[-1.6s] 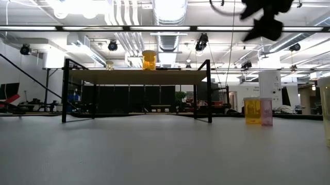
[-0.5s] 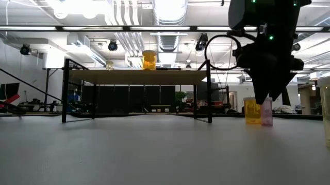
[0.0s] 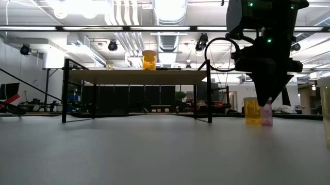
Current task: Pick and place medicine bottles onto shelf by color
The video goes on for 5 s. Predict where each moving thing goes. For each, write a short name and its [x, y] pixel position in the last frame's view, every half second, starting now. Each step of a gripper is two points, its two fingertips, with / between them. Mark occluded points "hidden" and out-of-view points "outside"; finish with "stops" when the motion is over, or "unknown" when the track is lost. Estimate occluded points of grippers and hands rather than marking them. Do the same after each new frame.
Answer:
pink medicine bottle: [267, 112] [237, 83] [207, 55] [188, 42] [184, 54] [183, 60] stops
robot's right gripper: [263, 103]/[269, 101] [263, 99]/[267, 98] [214, 27]/[216, 32] [186, 39]/[187, 41] [183, 51]/[184, 53] [185, 54]/[186, 55] [185, 54]/[186, 56] [184, 43]/[186, 46] [210, 6]/[209, 12] outside/[230, 6] outside

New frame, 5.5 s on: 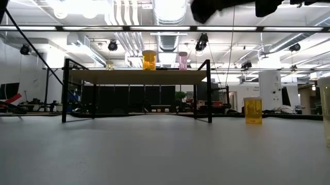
pale yellow medicine bottle: [328, 112] [328, 112] [328, 112] [294, 103] [211, 82] [127, 60] [107, 58] [104, 61] stops
robot's left gripper: outside [310, 59]/outside [321, 74]/outside [313, 67]/outside [169, 17]/[173, 15] [113, 45]/[118, 43] [104, 54]/[109, 53] [102, 54]/[107, 53] [102, 56]/[107, 55] [101, 57]/[106, 56] [100, 56]/[108, 54]

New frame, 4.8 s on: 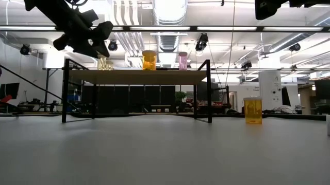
orange medicine bottle: [253, 110] [253, 110] [253, 110] [253, 110] [253, 110] [253, 110] [253, 110] [253, 110] [253, 110] [252, 87] [233, 46]
robot's left gripper: [100, 57]/[107, 55] [101, 51]/[109, 50] [118, 27]/[125, 22] outside outside outside outside outside outside outside outside
robot's right gripper: outside outside outside outside [240, 30]/[241, 35] [245, 34]/[246, 37] [252, 63]/[250, 64] [258, 93]/[256, 93] [252, 100]/[251, 99] [252, 92]/[252, 92] [233, 25]/[234, 30]

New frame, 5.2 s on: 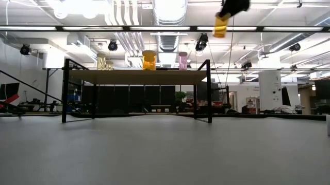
orange medicine bottle: [221, 25] [184, 31] [164, 51] [160, 61] [160, 67] [160, 68] [160, 68] [157, 68] [153, 68] stops
robot's right gripper: [219, 17]/[220, 20] [184, 23]/[185, 26] [163, 45]/[165, 47] [159, 56]/[160, 58] [159, 62]/[161, 64] [161, 54]/[162, 57] [171, 58]/[172, 60] [163, 63]/[164, 63] [161, 64]/[162, 64] [159, 63]/[159, 63] [165, 50]/[165, 51]

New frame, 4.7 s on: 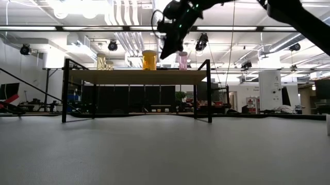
robot's right gripper: [163, 57]/[163, 57] [162, 49]/[162, 50] [161, 57]/[161, 57] [160, 54]/[160, 54] [184, 15]/[184, 15] [267, 24]/[267, 24] outside outside outside [304, 81]/[308, 82] [228, 45]/[228, 50]

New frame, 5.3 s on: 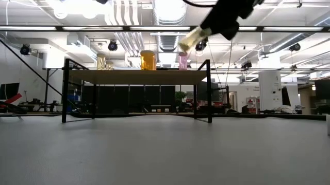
pale yellow medicine bottle: [195, 38] [181, 29] [166, 25] [161, 9] hidden hidden hidden hidden hidden hidden hidden
robot's left gripper: outside [163, 26]/[165, 20] [165, 35]/[166, 31] [161, 27]/[162, 25] [127, 7]/[128, 6] outside outside [110, 2]/[113, 2] [111, 1]/[113, 0] stops
robot's right gripper: [205, 28]/[204, 34] [192, 19]/[191, 25] [178, 16]/[177, 21] outside/[163, 7] outside outside outside outside outside outside outside

